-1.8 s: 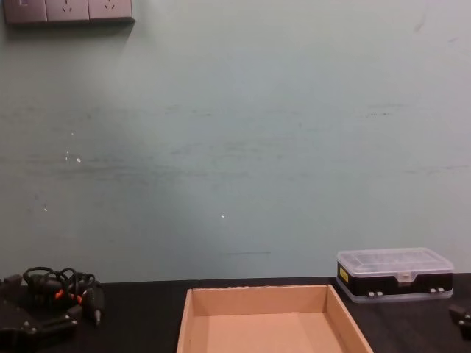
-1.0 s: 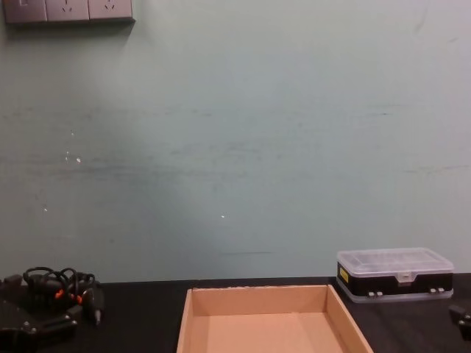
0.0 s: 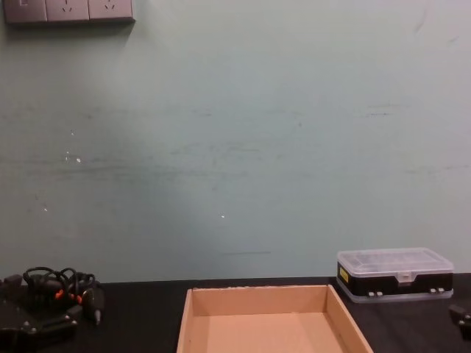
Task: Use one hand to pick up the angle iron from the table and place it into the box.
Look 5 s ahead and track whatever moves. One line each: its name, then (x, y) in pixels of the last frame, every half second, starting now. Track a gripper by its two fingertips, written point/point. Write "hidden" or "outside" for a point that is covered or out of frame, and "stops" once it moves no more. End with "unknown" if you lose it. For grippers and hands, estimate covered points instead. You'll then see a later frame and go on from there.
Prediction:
robot's right gripper: (456, 315)/outside (456, 315)/outside (456, 302)/outside outside outside outside outside outside outside outside outside

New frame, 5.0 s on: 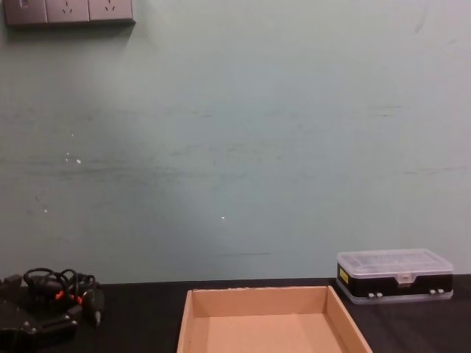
silver angle iron: hidden hidden hidden hidden (404, 277) (382, 274) (348, 287) (328, 310) (323, 320) (322, 323) (322, 326)
robot's right gripper: outside outside outside outside (404, 326)/(424, 299) (375, 283)/(397, 260) (335, 296)/(357, 276) (314, 327)/(335, 307) (309, 334)/(331, 315) (308, 337)/(329, 319) (308, 342)/(332, 320)

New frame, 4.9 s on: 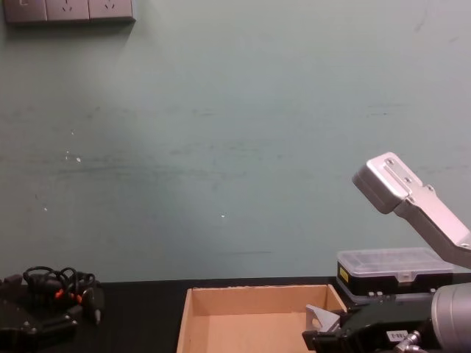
silver angle iron: (322, 326) hidden hidden (322, 352) stops
robot's right gripper: (309, 340)/(331, 322) (301, 347)/(339, 314) (300, 340)/(341, 306) (313, 312)/(356, 277) (328, 329)/(369, 281) outside outside outside outside outside outside

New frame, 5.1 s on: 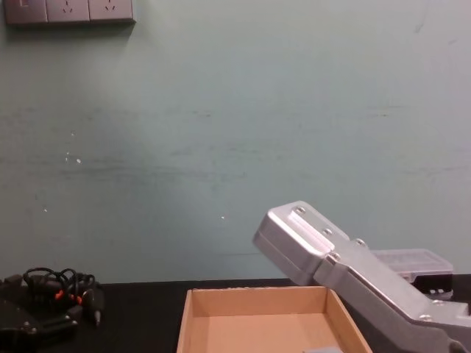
silver angle iron: hidden hidden hidden hidden (300, 341) (324, 288) (318, 263) (294, 269) (266, 297) (253, 322) (257, 332)
robot's right gripper: outside outside outside outside outside (330, 284)/(335, 279) (320, 255)/(325, 251) (289, 267)/(295, 263) (263, 296)/(268, 293) (244, 323)/(249, 319) (252, 332)/(257, 329)

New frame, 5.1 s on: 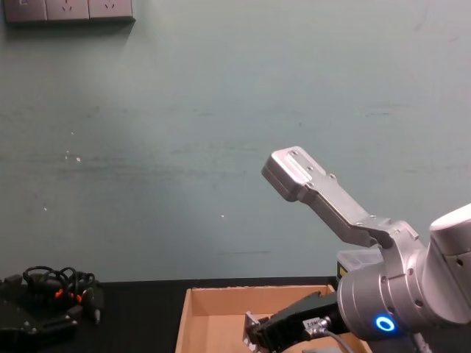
silver angle iron: (258, 334) (261, 348) stops
robot's right gripper: (252, 334)/(257, 331) (239, 336)/(261, 319) (231, 326)/(275, 296) (280, 289)/(327, 258) (340, 279)/(386, 238) outside/(400, 313) outside outside outside outside outside

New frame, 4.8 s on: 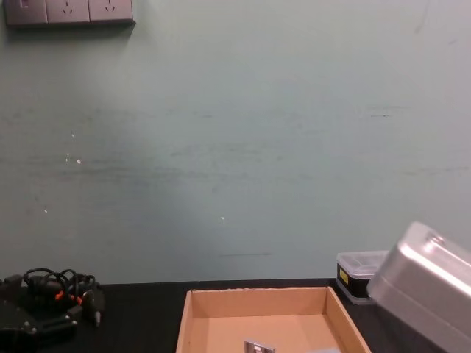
silver angle iron: hidden hidden hidden hidden hidden hidden (381, 338) (377, 317) (366, 290) (336, 290) (306, 289)
robot's right gripper: outside outside outside outside outside outside outside/(394, 349) (395, 335)/(400, 329) (373, 276)/(378, 272) (320, 256)/(325, 252) (297, 278)/(301, 275)

